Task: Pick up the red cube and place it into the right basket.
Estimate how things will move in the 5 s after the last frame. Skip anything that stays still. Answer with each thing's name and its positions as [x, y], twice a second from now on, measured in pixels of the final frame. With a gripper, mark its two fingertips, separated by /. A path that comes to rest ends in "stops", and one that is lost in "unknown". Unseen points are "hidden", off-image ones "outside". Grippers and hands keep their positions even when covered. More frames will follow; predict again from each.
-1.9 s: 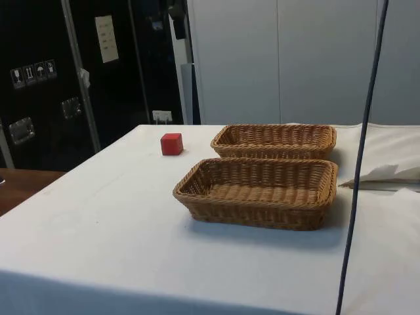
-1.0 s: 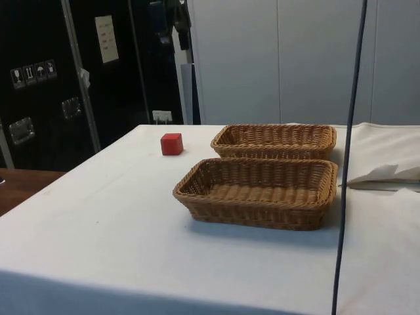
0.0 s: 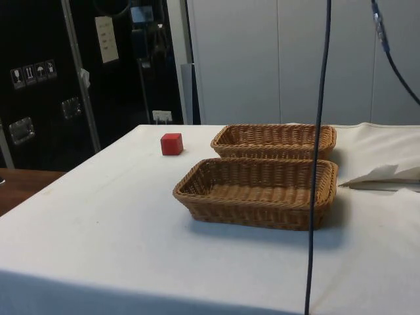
red cube: [172, 144] [172, 144] [172, 144] [172, 144] [172, 144] [172, 144] [172, 144] [172, 144] [172, 144] [171, 143] [174, 128]
black two-finger gripper: [148, 78]/[163, 70] [153, 92]/[165, 82] [157, 102]/[168, 91] [160, 111]/[170, 101] [164, 121]/[173, 110] [163, 130]/[173, 119] [161, 139]/[173, 129] [163, 145]/[175, 134] [164, 150]/[173, 141] [165, 149]/[173, 141] [169, 134]/[176, 126]

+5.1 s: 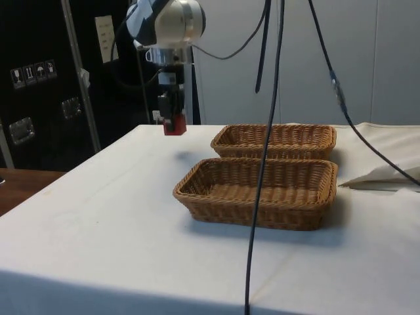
red cube: [175, 125] [181, 107] [192, 93] [205, 93] [219, 96] [234, 100] [245, 113] [250, 128] [253, 135] [253, 142] [253, 143]
black two-finger gripper: [170, 131]/[177, 123] [177, 113]/[184, 106] [187, 99]/[194, 93] [201, 99]/[207, 92] [216, 102]/[221, 95] [230, 106]/[235, 98] [242, 120]/[246, 111] [248, 135]/[252, 126] [250, 141]/[254, 131] [249, 140]/[256, 130] [236, 137]/[246, 127]

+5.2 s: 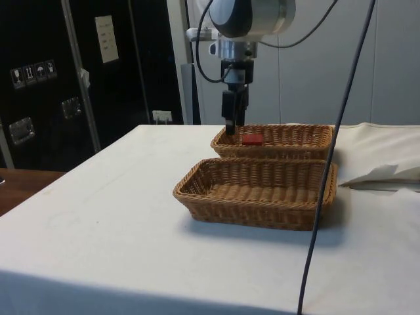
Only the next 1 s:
black two-finger gripper: [230, 135]/[240, 125] [215, 140]/[226, 130] [199, 145]/[212, 135]

